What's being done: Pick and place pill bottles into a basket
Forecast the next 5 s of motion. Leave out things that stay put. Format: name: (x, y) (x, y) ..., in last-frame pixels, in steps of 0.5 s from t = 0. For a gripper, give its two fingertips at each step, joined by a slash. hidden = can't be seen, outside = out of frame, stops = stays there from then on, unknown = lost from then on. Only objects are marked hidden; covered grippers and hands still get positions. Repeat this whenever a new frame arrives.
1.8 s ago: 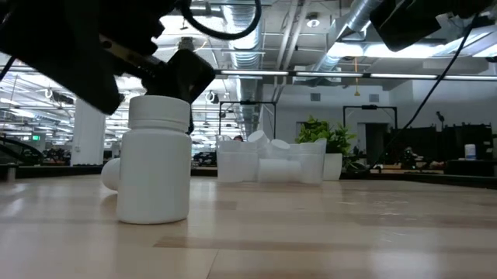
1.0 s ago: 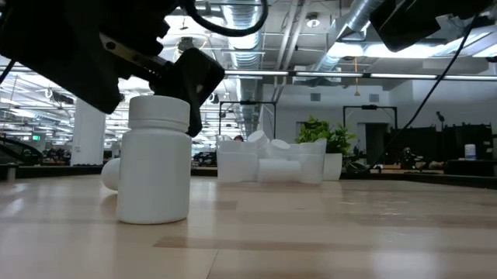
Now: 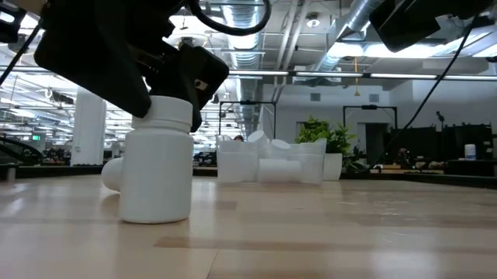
white pill bottle: (157, 160) (234, 120) (278, 80) (286, 90) (289, 122) (289, 134) (287, 136) (280, 138) (277, 140) stops
robot's left gripper: (189, 123)/(146, 111) (246, 116)/(234, 102) (289, 54)/(291, 47) (285, 72)/(287, 68) (295, 112)/(296, 110) (294, 119)/(294, 120) (294, 120)/(293, 121) (290, 123)/(289, 124) (286, 115)/(283, 117) (243, 79)/(230, 73) (190, 19)/outside
robot's right gripper: (406, 17)/(383, 33) outside/(368, 12) outside (328, 16)/(323, 24) (314, 42)/(313, 47) (314, 42)/(313, 47) (314, 42)/(313, 47) (314, 42)/(313, 47) (314, 42)/(313, 47) (318, 39)/(317, 45) (324, 28)/(321, 35)

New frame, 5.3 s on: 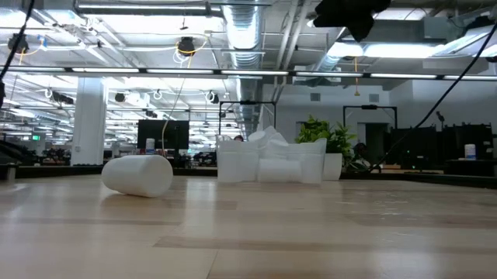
robot's left gripper: outside outside outside (119, 32)/(84, 24) (124, 92)/(84, 81) (120, 134)/(73, 123) (135, 135)/(93, 128) (128, 153)/(83, 147) (143, 155)/(99, 151) (140, 168)/(94, 165) (140, 185)/(94, 185)
robot's right gripper: (317, 12)/(315, 23) (311, 17)/(314, 30) (306, 29)/(311, 42) (279, 59)/(284, 70) (278, 41)/(279, 53) (281, 47)/(282, 58) (285, 54)/(285, 64) (289, 60)/(289, 69) (291, 62)/(290, 71) (292, 64)/(291, 73) (295, 68)/(294, 76)

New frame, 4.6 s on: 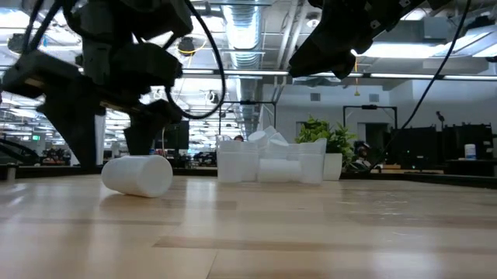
white pill bottle: (137, 176) (140, 175) (143, 175) (145, 174) (188, 137) (231, 99) (264, 83) (279, 106) (282, 123) (275, 130) (271, 135)
robot's left gripper: (138, 174)/(92, 171) (142, 189)/(95, 188) (141, 191)/(98, 191) (131, 192)/(105, 192) (138, 179)/(115, 178) (206, 128)/(194, 129) (256, 83)/(257, 81) (278, 115)/(280, 113) (271, 134)/(271, 134) (262, 137)/(261, 137) (255, 145)/(254, 146)
robot's right gripper: (292, 64)/(292, 73) (295, 69)/(295, 77) (295, 69)/(295, 77) (295, 69)/(295, 77) (297, 54)/(296, 63) (314, 29)/(310, 37) (338, 57)/(335, 62) (338, 68)/(335, 71) stops

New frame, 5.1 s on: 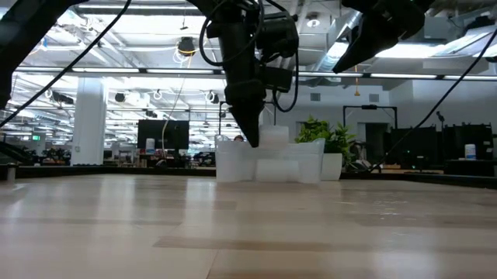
white pill bottle: (270, 136) (269, 138) (270, 142) (270, 145) stops
robot's left gripper: (255, 145)/(254, 146) (251, 146)/(251, 147) (253, 146)/(253, 146) (251, 146)/(252, 146) (256, 135)/(255, 134) (245, 94)/(244, 89) outside outside (171, 15)/outside (157, 38)/(147, 17) (150, 51)/(140, 32)
robot's right gripper: (337, 69)/(334, 71) (337, 69)/(334, 71) (337, 69)/(334, 71) (337, 69)/(334, 71) (337, 69)/(334, 71) (334, 63)/(331, 66) outside outside outside outside outside

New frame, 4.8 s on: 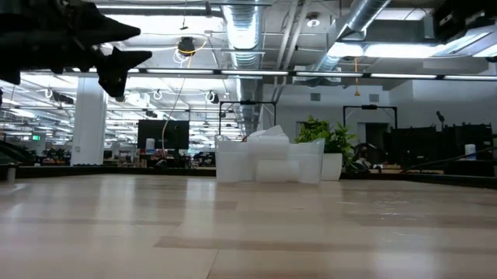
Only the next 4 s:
robot's left gripper: (150, 51)/(140, 31) (140, 44)/(130, 25) (135, 69)/(129, 52) (136, 72)/(133, 56) (136, 77)/(133, 61) stops
robot's right gripper: outside outside (435, 14)/(416, 29) (433, 35)/(415, 49) stops

